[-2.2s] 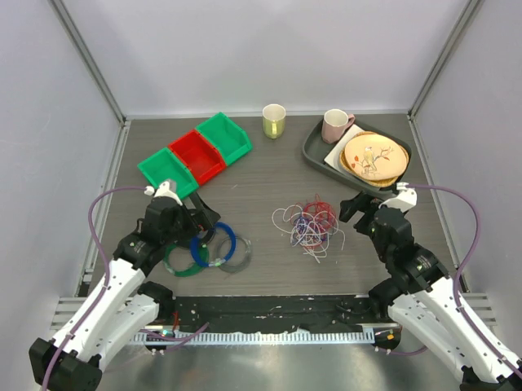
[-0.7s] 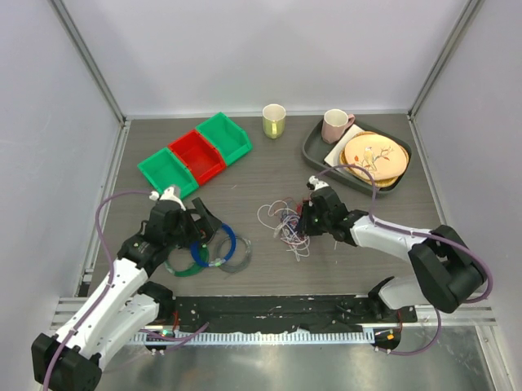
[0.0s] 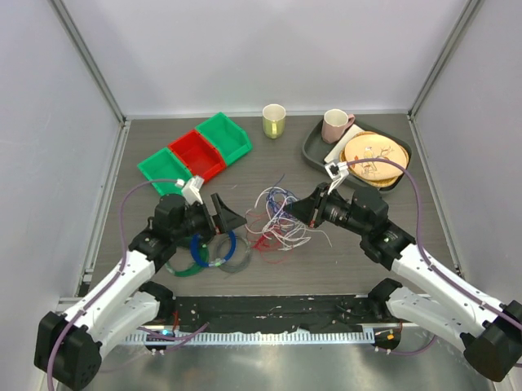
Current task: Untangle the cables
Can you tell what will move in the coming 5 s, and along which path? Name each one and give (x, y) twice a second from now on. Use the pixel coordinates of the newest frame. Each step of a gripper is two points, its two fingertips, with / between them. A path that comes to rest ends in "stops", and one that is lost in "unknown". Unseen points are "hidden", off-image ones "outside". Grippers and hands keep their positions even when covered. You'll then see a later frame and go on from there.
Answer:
thin red cable: (268, 239) (268, 236) (267, 232) (261, 219) (254, 211) (254, 207) (253, 200) (237, 186) (184, 174) (175, 179) (237, 181)
thin red cable: (269, 242) (270, 242) (271, 240) (272, 234) (263, 228) (263, 223) (285, 215) (330, 213) (338, 224) (334, 224) (301, 222)
thin red cable: (271, 244) (272, 243) (274, 242) (277, 238) (270, 233) (269, 227) (291, 219) (337, 217) (341, 225) (337, 224) (310, 225)
thin white cable: (285, 223) (286, 222) (291, 222) (305, 228) (300, 229) (297, 230) (309, 230) (339, 232) (346, 237) (345, 237) (336, 239)
thin blue cable: (281, 204) (281, 203) (287, 202) (322, 209) (335, 227) hidden hidden hidden hidden hidden (382, 239)
robot's left gripper: (228, 224)/(245, 220) (240, 227)/(257, 224) (253, 218)/(253, 218) (221, 192)/(222, 192) (233, 179)/(233, 179) (234, 171)/(235, 171) (204, 155)/(204, 155) (158, 142)/(158, 141) (96, 102)/(96, 102) (128, 93)/(129, 92) (236, 119)/(237, 119)
robot's right gripper: (285, 207)/(285, 207) (284, 207)/(285, 206) (287, 205)/(287, 205) (331, 210)/(350, 217) (302, 213)/(322, 207) (272, 225)/(287, 214) (297, 216)/(298, 216) (349, 221)/(350, 221) (352, 221)/(353, 221) (331, 216)/(346, 221) (295, 219)/(310, 213)

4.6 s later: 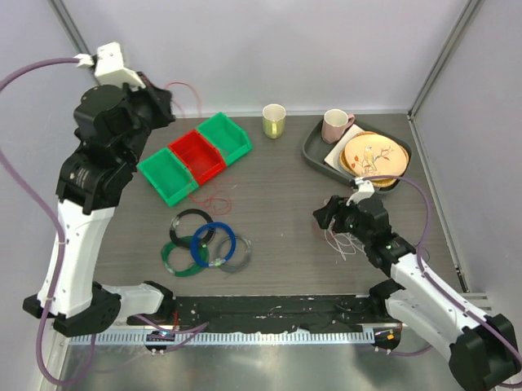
thin red cable: (202, 175) (251, 183) (246, 198) (260, 197) (273, 195) (286, 194) (289, 172) (290, 150) (284, 154) (288, 158) (282, 166)
thin red cable: (330, 223) (290, 222) (284, 222) (288, 222) (292, 222) (295, 222) (293, 221) (290, 220) (284, 227) (284, 226) (278, 221)
thin red cable: (334, 224) (300, 225) (301, 227) (302, 227) (302, 227) (303, 227) (303, 227) (303, 227) (300, 227) stops
thin white cable: (344, 237) (333, 240) (331, 236) (332, 235) stops
robot's left gripper: (170, 92)/(171, 91) (236, 138)/(237, 138) (215, 195)/(216, 195) (212, 206)/(213, 206) (189, 207)/(189, 206) (165, 209)/(166, 208) (209, 202)/(235, 201) (254, 184)/(276, 201) (278, 190)/(301, 209) (281, 196)/(289, 202) (260, 194)/(261, 194)
robot's right gripper: (314, 213)/(331, 213) (294, 218)/(310, 213) (290, 200)/(308, 196) (258, 195)/(271, 194) (282, 190)/(283, 190) (355, 185)/(355, 186) (319, 159)/(319, 159) (308, 109)/(308, 108) (298, 94)/(298, 94) (306, 90)/(307, 89) (313, 107)/(314, 107)

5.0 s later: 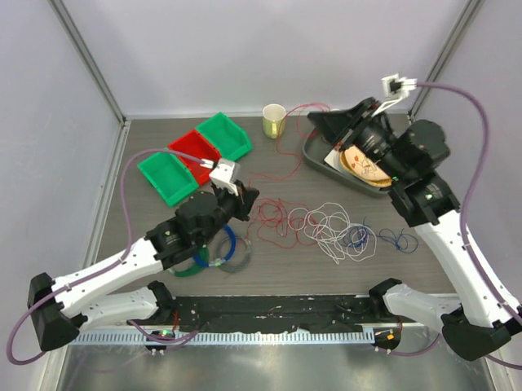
thin red cable: (281, 167) (257, 171) (234, 175) (204, 173) (164, 159) (163, 141) (162, 156) (165, 169) (167, 175) stops
thin red cable: (277, 221) (268, 219) (259, 218) (258, 219) (273, 224) (277, 228) stops
thin red cable: (299, 225) (294, 223) (290, 221) (289, 219) (293, 218) stops
robot's left gripper: (257, 190)/(258, 190) (224, 135)/(225, 135) (218, 128)/(219, 128) (181, 114)/(183, 114) (131, 82)/(132, 81) (127, 81)/(127, 80) (123, 101)/(124, 100) (138, 117)/(138, 116) (143, 156)/(143, 156) (158, 165)/(159, 164) (158, 167)/(168, 159)
robot's right gripper: (308, 115)/(310, 115) (264, 209)/(278, 190) (240, 230)/(252, 211) (224, 235)/(238, 219) (256, 235)/(276, 224) (278, 234)/(301, 226) (282, 233)/(305, 225) stops

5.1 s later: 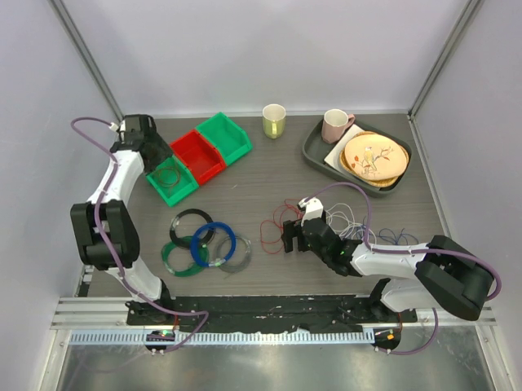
thin red cable: (277, 228) (277, 228) (277, 228) (277, 228) (277, 228) (277, 228) (277, 229) (279, 221) (277, 210) (274, 199) (272, 192)
thin red cable: (294, 218) (294, 218) (294, 218) (294, 218) (294, 219) (297, 221) (303, 223) (299, 219) (292, 217) (284, 215) (279, 213)
thin white cable: (341, 230) (341, 230) (341, 230) (341, 230) (341, 230) (341, 230) (339, 234) (336, 233) (334, 233) (331, 234) (329, 234)
robot's left gripper: (154, 168)/(169, 155) (150, 168)/(172, 150) (164, 167)/(175, 158) (167, 164)/(173, 159) (168, 164)/(173, 160) (200, 166)/(226, 158) (221, 216)/(247, 214) (217, 216)/(242, 213) (228, 217)/(250, 218) (240, 218)/(259, 225) (259, 204)/(281, 217)
robot's right gripper: (283, 236)/(306, 229) (283, 237)/(307, 229) (283, 237)/(307, 230) (283, 238)/(307, 230) (283, 236)/(307, 228) (279, 211)/(306, 205) (289, 204)/(311, 190) (284, 177)/(285, 177) (301, 128)/(301, 127) (280, 136)/(281, 136) (264, 161)/(265, 160)

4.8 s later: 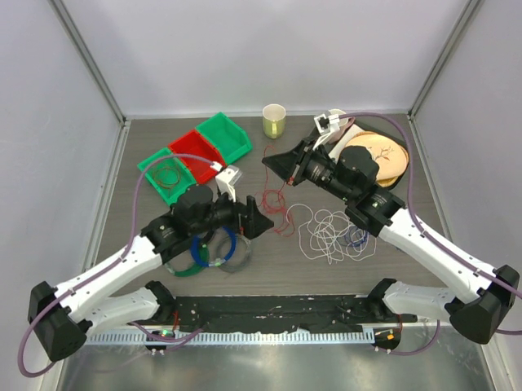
thin red cable: (272, 191) (272, 193) (273, 197) (263, 204) (219, 192) (168, 161) (165, 172) stops
thin blue cable: (374, 238) (374, 238) (374, 238) (374, 238) (377, 238) (386, 239) (388, 239) stops
robot's left gripper: (253, 211)/(273, 222) (262, 201)/(285, 216) (267, 199)/(290, 215) (275, 200)/(276, 200) (224, 178)/(225, 178) (167, 139)/(168, 139) (157, 150)/(158, 149) (165, 161)/(166, 160) (167, 164)/(167, 164) (166, 169)/(168, 167) (160, 168)/(172, 158)
robot's right gripper: (265, 158)/(266, 158) (264, 164)/(264, 164) (263, 165)/(264, 165) (267, 167)/(268, 167) (294, 183)/(317, 185) (296, 215)/(319, 213) (294, 219)/(317, 217) stops

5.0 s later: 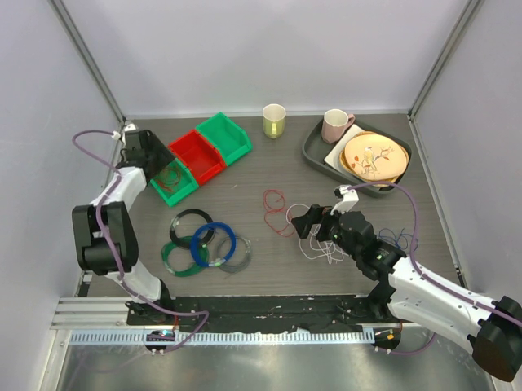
thin red cable: (279, 213) (279, 213) (279, 213) (279, 213) (282, 215) (283, 214) (288, 206) (285, 204) (268, 210) stops
robot's left gripper: (159, 167)/(172, 156) (169, 151)/(191, 136) (239, 198)/(266, 199) (255, 210)/(275, 211) (268, 212)/(277, 213) (270, 207)/(277, 208) (276, 202)/(281, 202) (278, 197)/(278, 197) (247, 196)/(248, 196) (223, 192)/(252, 190) (241, 200)/(267, 204)
robot's right gripper: (293, 220)/(317, 218) (297, 222)/(321, 221) (308, 228)/(334, 227) (311, 234)/(337, 232) stops

